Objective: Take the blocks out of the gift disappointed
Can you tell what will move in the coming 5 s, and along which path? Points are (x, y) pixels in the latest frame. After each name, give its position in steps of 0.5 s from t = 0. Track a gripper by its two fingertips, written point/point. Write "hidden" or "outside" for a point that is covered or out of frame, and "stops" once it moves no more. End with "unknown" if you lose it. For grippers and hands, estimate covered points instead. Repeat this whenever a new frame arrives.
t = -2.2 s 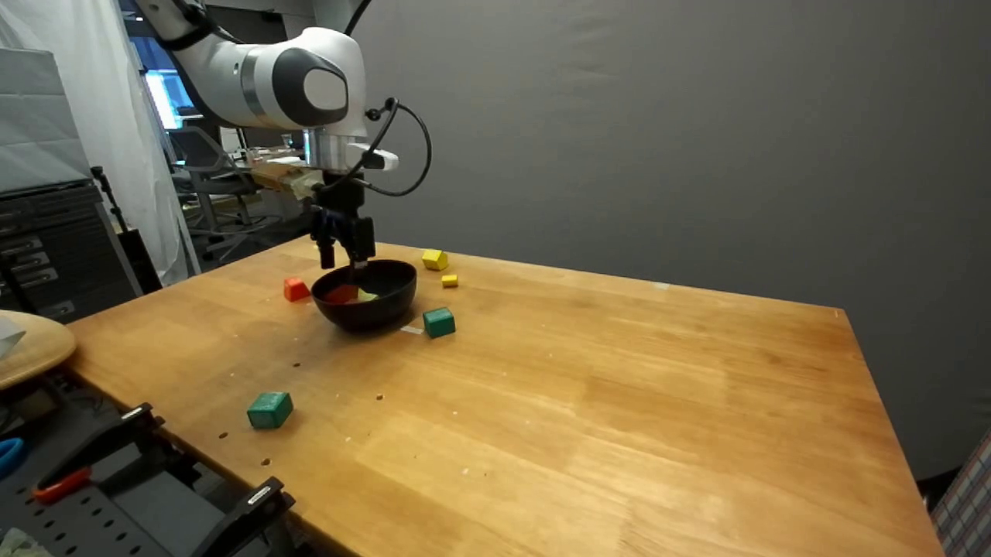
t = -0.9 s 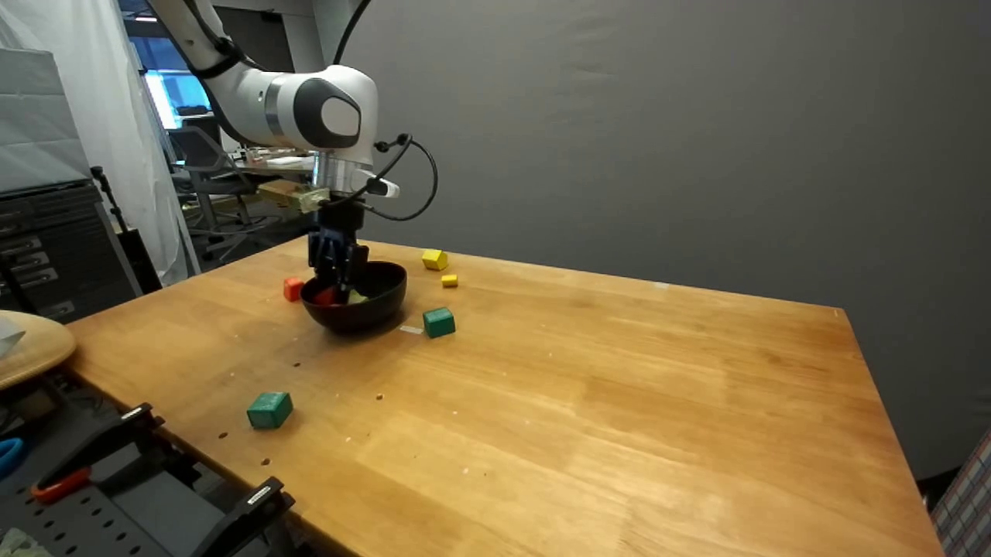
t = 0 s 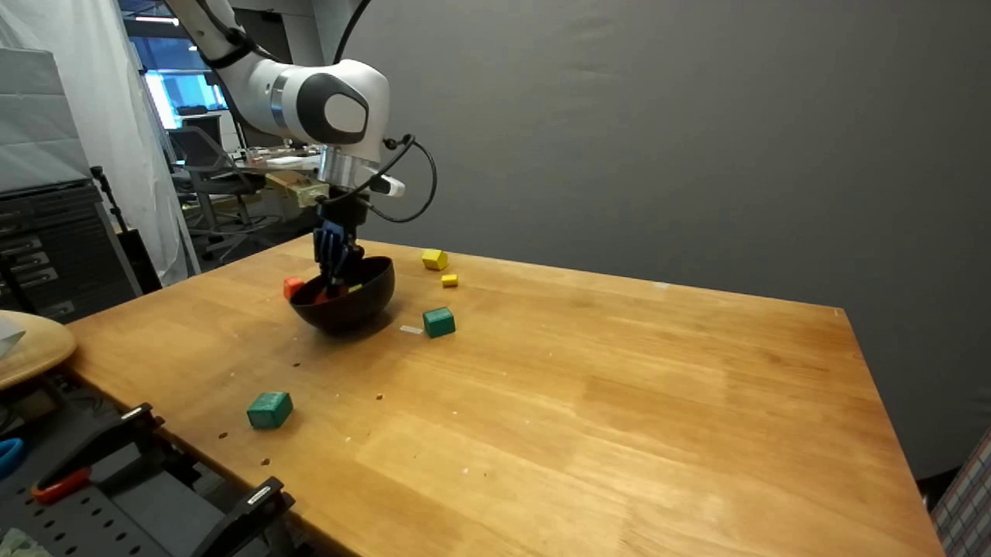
black bowl: (342, 296) (342, 298) (342, 299) (358, 297) stops
small yellow block: (355, 289) (357, 292) (361, 292) (368, 291) (372, 291) hidden (373, 296) stops
red cube: (327, 296) (328, 297) (331, 296) (343, 296) stops
large red block: (320, 303) (323, 308) (324, 308) (340, 308) (342, 304) hidden (347, 306) stops
light green block: hidden (348, 303) (348, 303) (363, 302) (368, 298) hidden (369, 302) stops
gripper: (334, 298)/(328, 293) (336, 290)/(334, 287) (355, 295)/(332, 285) (404, 282)/(362, 283) (409, 283)/(366, 292) (404, 290)/(360, 299) (387, 301)/(366, 304) (377, 303)/(373, 303) (379, 260)/(367, 260) (386, 264)/(350, 263) (392, 290)/(351, 287)

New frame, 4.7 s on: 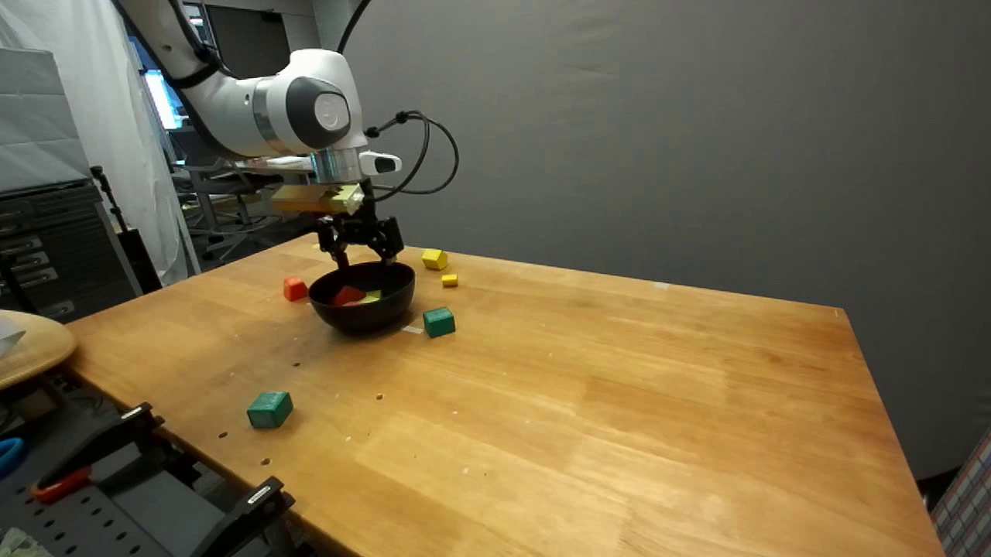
small yellow block: (375, 296) (375, 295) (373, 294) (374, 288) (379, 251) (347, 222) (339, 231) hidden hidden hidden hidden
gripper: (390, 276)/(348, 274) (391, 298)/(353, 295) (386, 308)/(360, 307) (387, 299)/(372, 299) (391, 255)/(375, 257) (353, 227)/(337, 228) (367, 235)/(345, 235) (386, 228)/(352, 229) (359, 251)/(336, 253) (353, 273)/(341, 269) (364, 292)/(356, 285)

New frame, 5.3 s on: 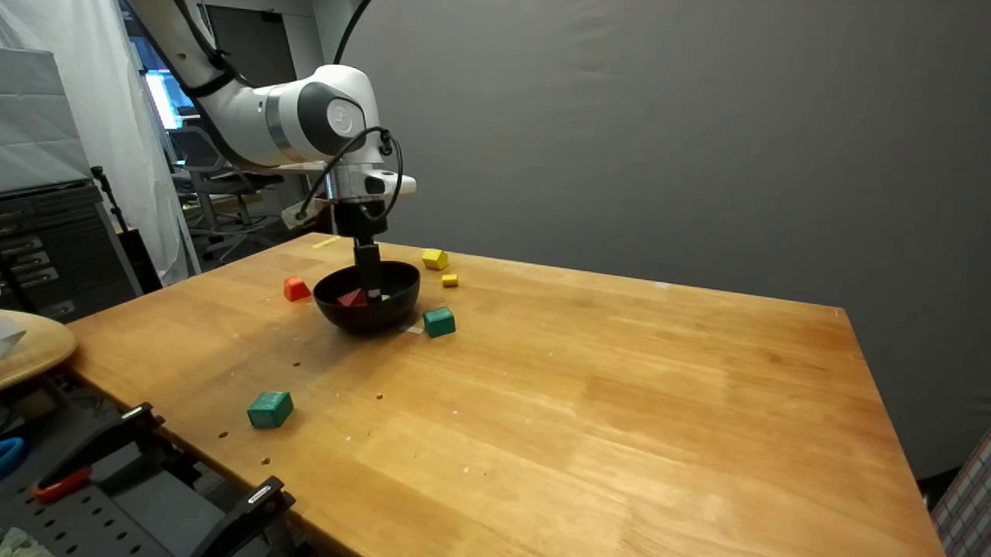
red cube: (353, 299) (356, 299) (357, 295) (361, 280) (409, 251) (438, 265) (462, 274) (481, 291) (494, 302) stops
gripper: (378, 311)/(371, 299) (380, 318)/(374, 302) (376, 322)/(371, 311) (380, 288)/(376, 283) (422, 255)/(419, 251) (453, 268)/(450, 264) (477, 275)/(474, 270) (481, 269)/(474, 260) (433, 234)/(409, 233) (377, 212)/(344, 216) (353, 278)/(335, 265)

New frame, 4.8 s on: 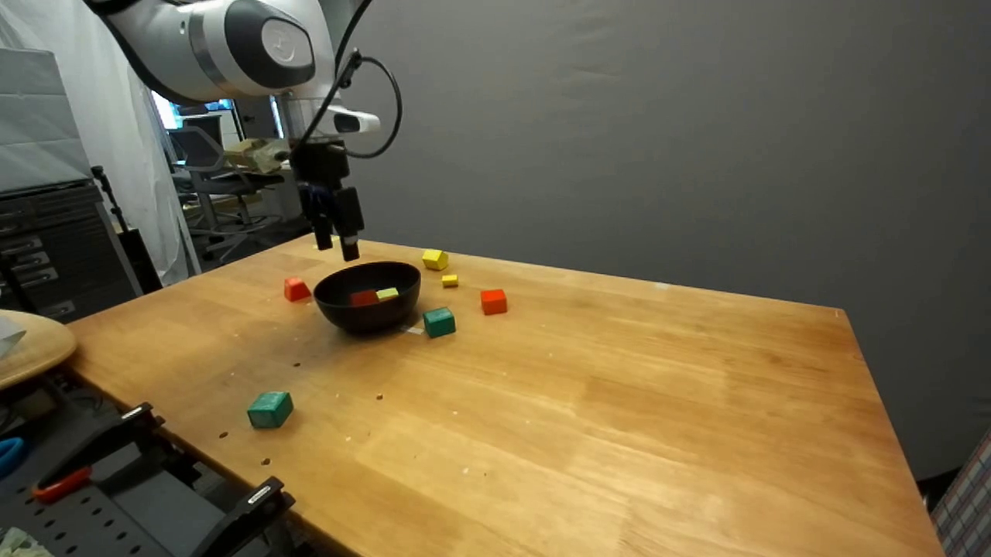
large red block: (364, 302) (364, 302) (364, 302) (364, 302) (364, 302) (368, 294) (317, 282) (253, 269) (203, 303) (204, 354) (204, 357)
gripper: (354, 257)/(328, 248) (356, 290)/(342, 276) (373, 302)/(360, 287) (375, 314)/(362, 301) (367, 319)/(361, 310) (366, 312)/(363, 303) (339, 263)/(335, 254) (249, 268)/(245, 261) (199, 316)/(197, 311) (178, 342)/(175, 329) (263, 285)/(245, 275)

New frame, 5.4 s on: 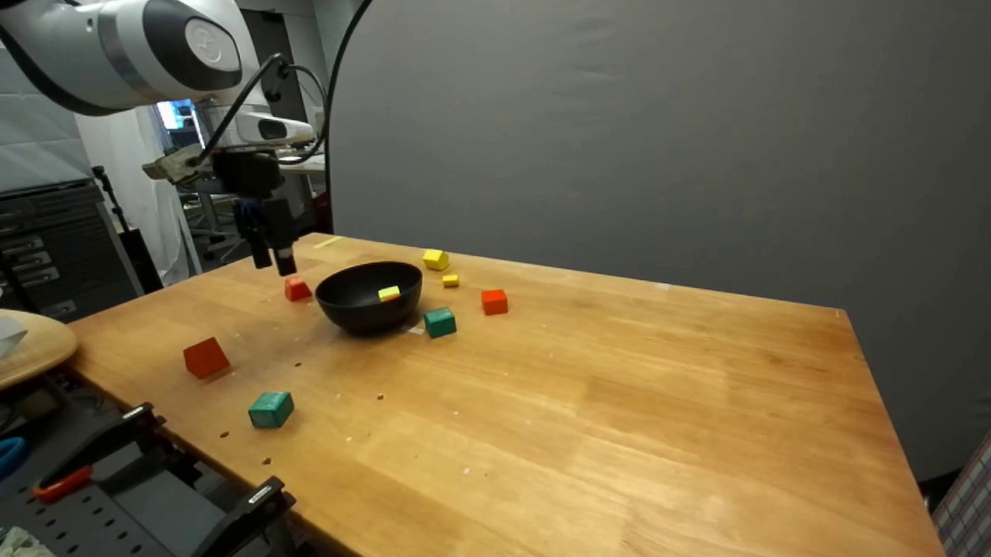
flat red block: (389, 302) (389, 302) (389, 302) hidden (353, 317) stops
gripper: (289, 273)/(266, 267) (300, 276)/(282, 266) (342, 278)/(323, 263) (348, 295)/(341, 272) (371, 294)/(367, 275) (377, 270)/(375, 249) (368, 273)/(365, 246) (361, 283)/(356, 257) (378, 264)/(355, 256) (380, 253)/(351, 251) (362, 284)/(324, 283)

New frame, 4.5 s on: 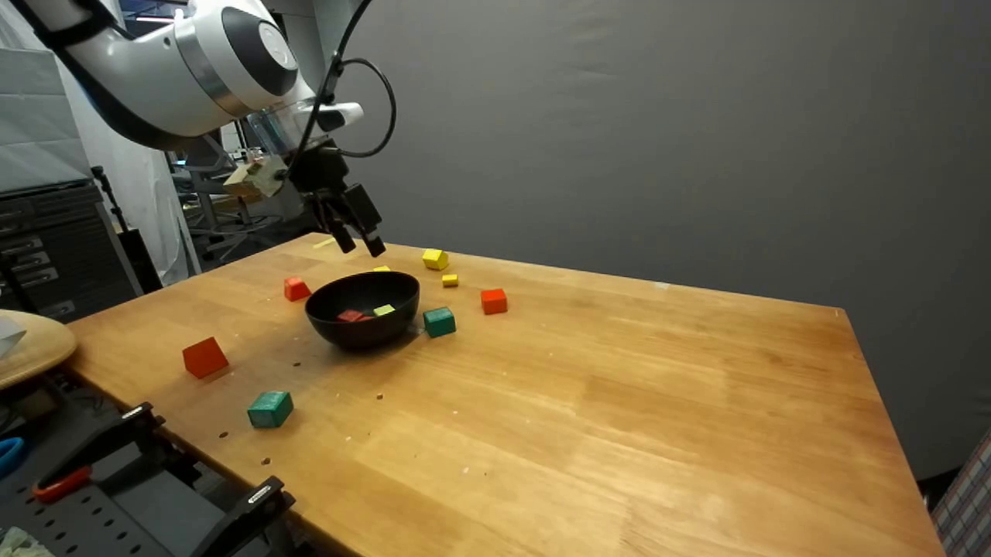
light green block: (384, 311) (384, 311) (384, 311) (384, 311) (382, 311) (374, 305) (338, 266) (286, 269) (281, 308) (311, 292) (311, 292)
gripper: (380, 253)/(351, 251) (362, 284)/(324, 283) (375, 293)/(341, 286) (387, 310)/(362, 291) (398, 317)/(382, 305) (390, 316)/(380, 308) (350, 258)/(341, 253) (276, 251)/(269, 244) (270, 286)/(262, 274) (269, 289)/(260, 274) (347, 267)/(333, 256)

